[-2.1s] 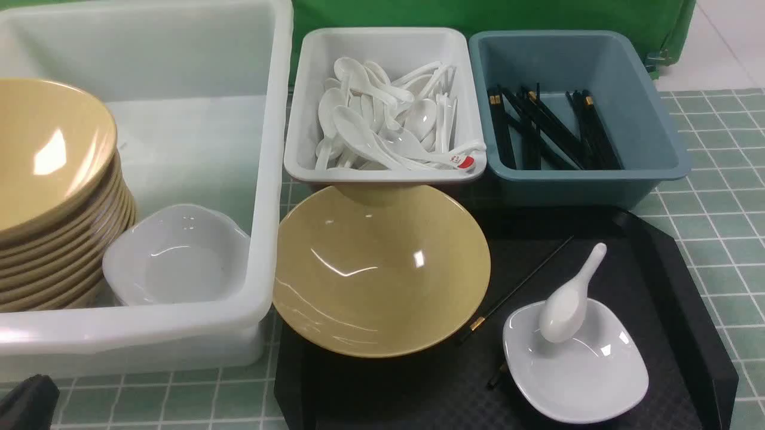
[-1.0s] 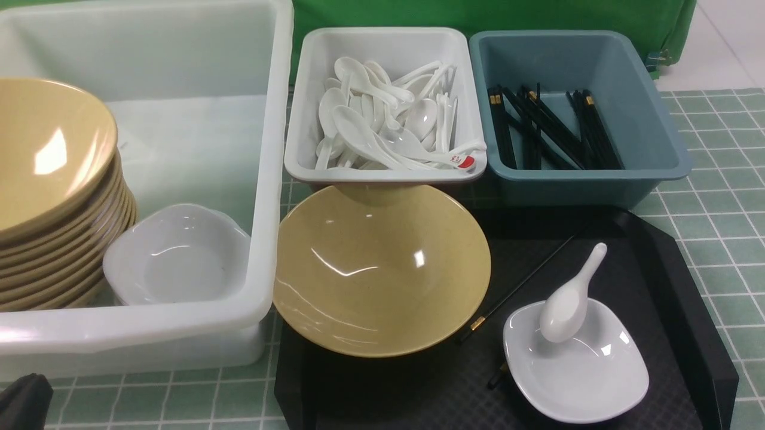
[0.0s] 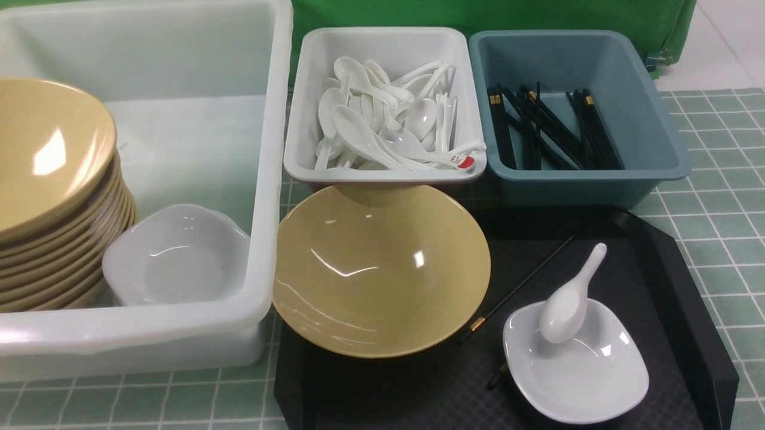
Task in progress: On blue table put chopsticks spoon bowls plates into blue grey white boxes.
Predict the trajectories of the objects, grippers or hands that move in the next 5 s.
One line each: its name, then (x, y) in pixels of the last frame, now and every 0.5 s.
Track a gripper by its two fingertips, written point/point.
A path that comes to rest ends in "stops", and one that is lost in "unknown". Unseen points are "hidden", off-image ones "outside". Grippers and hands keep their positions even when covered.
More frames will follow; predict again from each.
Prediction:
large tan bowl: (381, 270) (381, 270) (381, 270) (381, 270) (393, 283) (407, 300) (421, 315) (431, 317) (377, 258) (108, 89) (19, 132)
small white dish: (576, 361) (576, 361) (576, 361) (576, 361) (577, 361) (578, 361) (579, 361) (585, 361) (596, 362) stops
black chopstick with gold band: (516, 289) (516, 289) (516, 289) (516, 289) (516, 289) (516, 289) (519, 288) (533, 287) (539, 293) stops
robot's left gripper: outside outside (191, 228)/(191, 228) (405, 297)/(405, 297) (465, 378)/(465, 378) (411, 287)/(416, 293) (341, 246)/(371, 278) (365, 297)/(377, 309) (343, 199)/(344, 199) outside outside
robot's right gripper: outside outside (744, 351)/(748, 349) (666, 389)/(669, 386) (665, 387)/(669, 384) (664, 380)/(668, 377) stops

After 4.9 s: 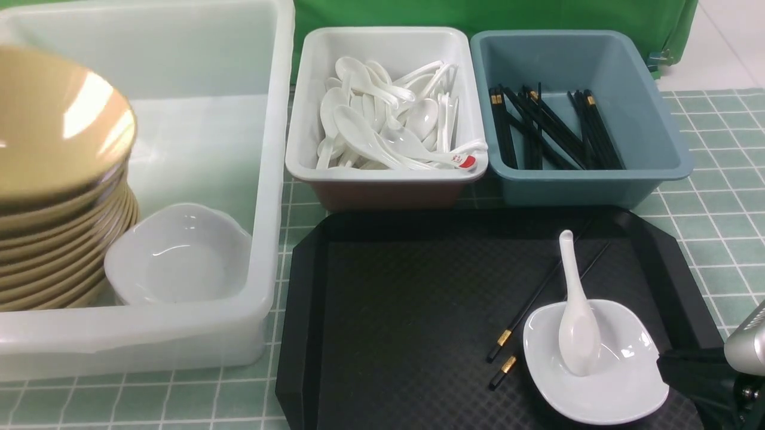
large tan bowl: (21, 128) (12, 148) stops
white soup spoon: (577, 312) (577, 312) (577, 312) (577, 312) (575, 281) (467, 116) (404, 134) stops
small white dish: (595, 362) (595, 362) (595, 362) (595, 362) (600, 367) (600, 367) (599, 367) (598, 367) (491, 337) (257, 253) (181, 232)
robot's left gripper: outside outside outside/(1, 99) (20, 412)/(20, 412) outside outside outside outside stops
robot's right gripper: (664, 380)/(668, 376) (663, 378)/(668, 373) (619, 363)/(641, 348) (546, 294)/(579, 283) (541, 269)/(556, 262) (411, 30)/(431, 14) (497, 196)/(534, 173) (597, 376)/(637, 353) (584, 315)/(590, 312) (227, 122)/(234, 116) (184, 160)/(227, 123)

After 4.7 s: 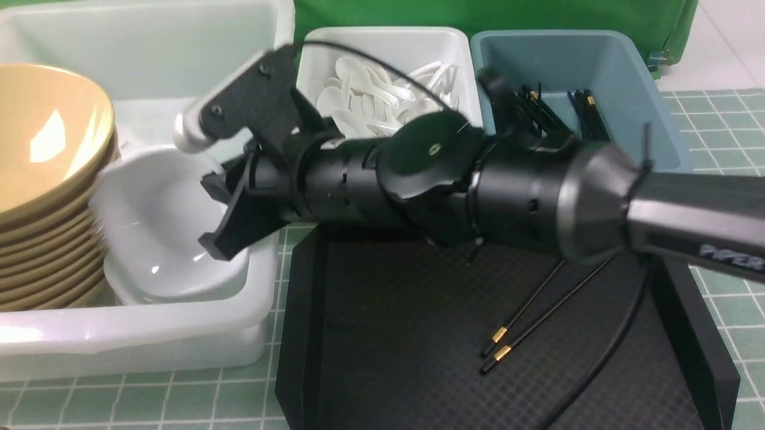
small white dish: (171, 223) (190, 240) (201, 248) (188, 251) (179, 253) stops
robot's left gripper: outside outside outside outside outside outside outside (104, 421)/(105, 421) (140, 408)/(141, 408) stops
robot's right gripper: (203, 200)/(216, 188) (258, 83)/(308, 42) (311, 235)/(314, 233) (224, 254)/(229, 251) (244, 243)/(251, 238) (185, 293)/(194, 283) (305, 62)/(314, 46) (536, 247)/(546, 234) (522, 366)/(537, 333) (515, 355)/(517, 350) (504, 364)/(508, 332)

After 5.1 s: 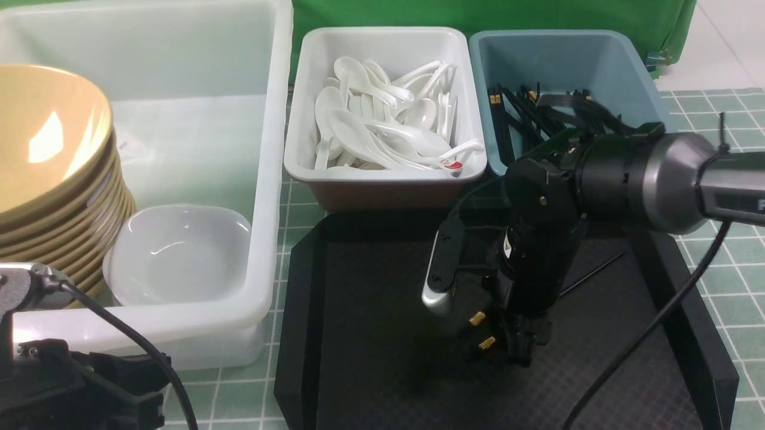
black chopstick with gold band: (528, 278) (510, 263) (504, 257) (506, 263) (507, 269) (518, 246) (542, 180) (563, 127) (570, 129) stops
black chopstick with gold band: (545, 305) (551, 340) hidden hidden hidden (530, 124) stops
robot's right gripper: (501, 366)/(504, 330) (476, 349)/(476, 342) (451, 45)/(455, 37) (519, 113)/(538, 95) (452, 298)/(451, 278) (431, 306)/(430, 300) (436, 26)/(439, 18) (496, 76)/(526, 65) outside outside outside

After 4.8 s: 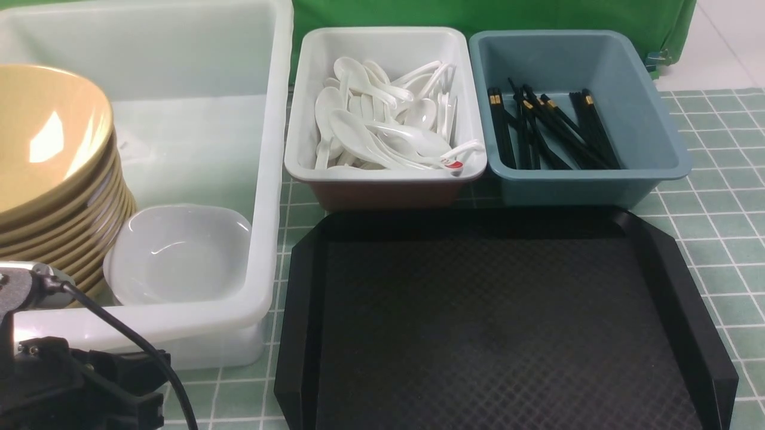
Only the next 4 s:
robot's left gripper: (144, 406)/(145, 406) (145, 407)/(145, 407) (146, 413)/(147, 413) (142, 420)/(143, 420) (24, 416)/(25, 416) (41, 429)/(42, 429) stops

